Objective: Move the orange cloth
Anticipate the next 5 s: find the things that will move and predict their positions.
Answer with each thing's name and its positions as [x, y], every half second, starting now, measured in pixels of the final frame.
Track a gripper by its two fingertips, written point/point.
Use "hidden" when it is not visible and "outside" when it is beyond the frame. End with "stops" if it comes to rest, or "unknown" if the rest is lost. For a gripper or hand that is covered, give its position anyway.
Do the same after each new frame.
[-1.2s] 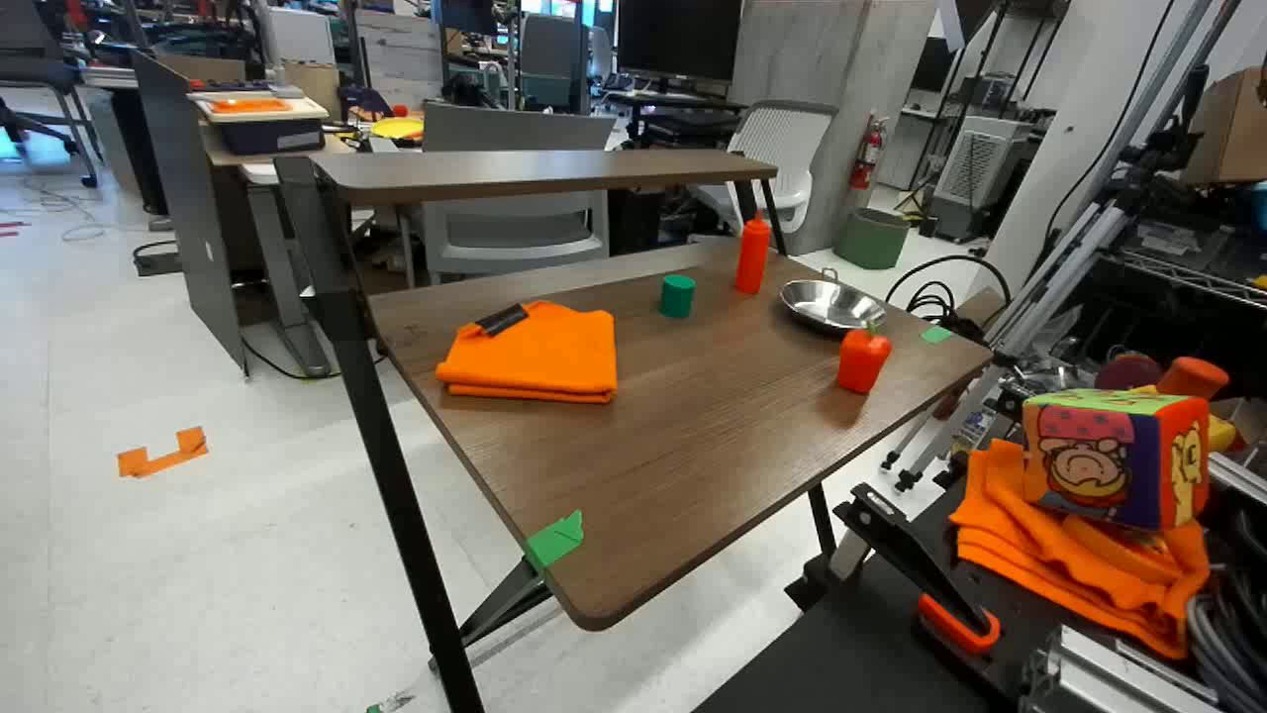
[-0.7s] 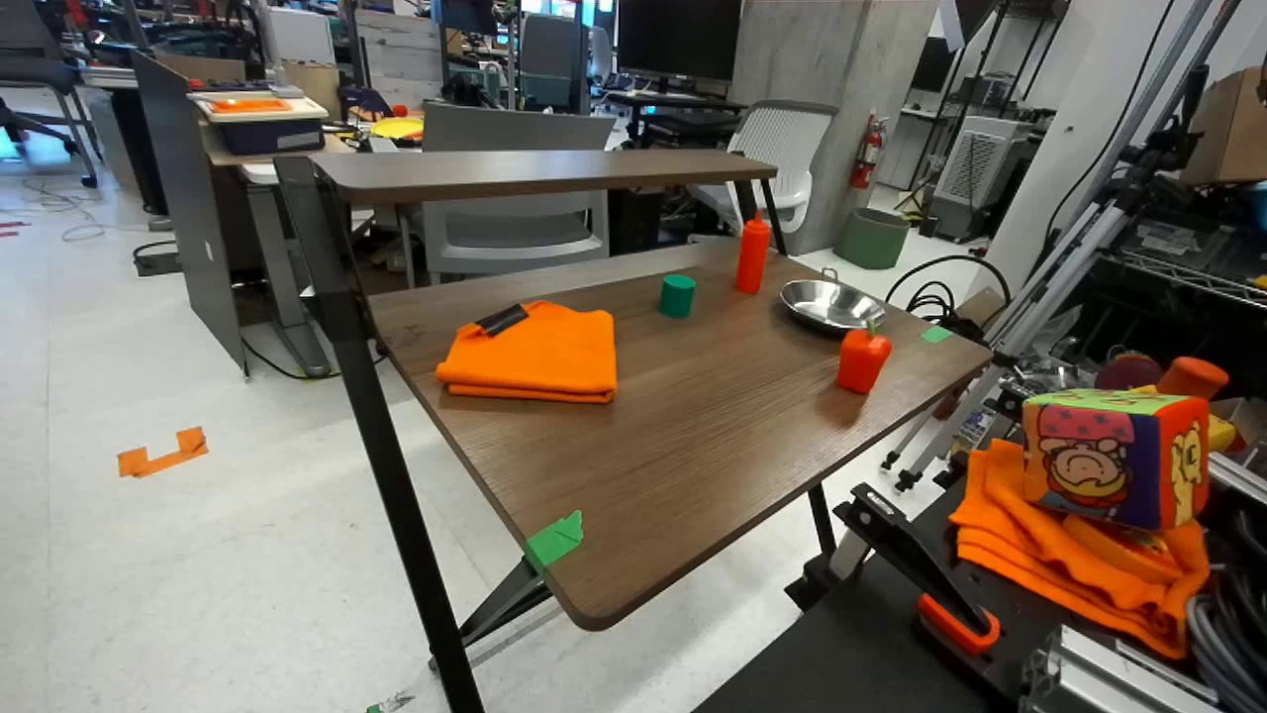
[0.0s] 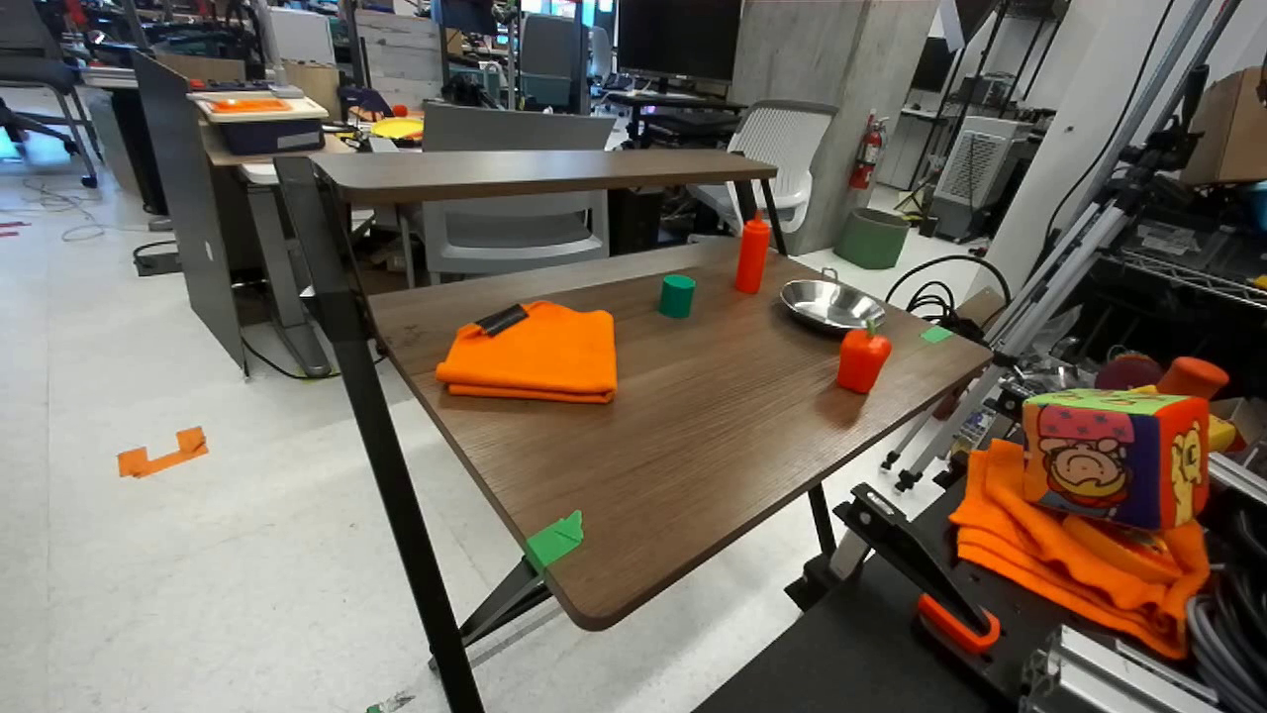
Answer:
folded orange cloth: [535, 353] [535, 353] [535, 353] [535, 353] [535, 353] [536, 353] [560, 369] [613, 404] [650, 422] stops
gripper: outside outside outside [743, 100]/[641, 91] [656, 233]/[560, 240] [636, 309]/[549, 331] [652, 361]/[570, 397] [733, 371]/[656, 435] [742, 361]/[673, 434] [725, 297]/[667, 378] [721, 208]/[641, 286]

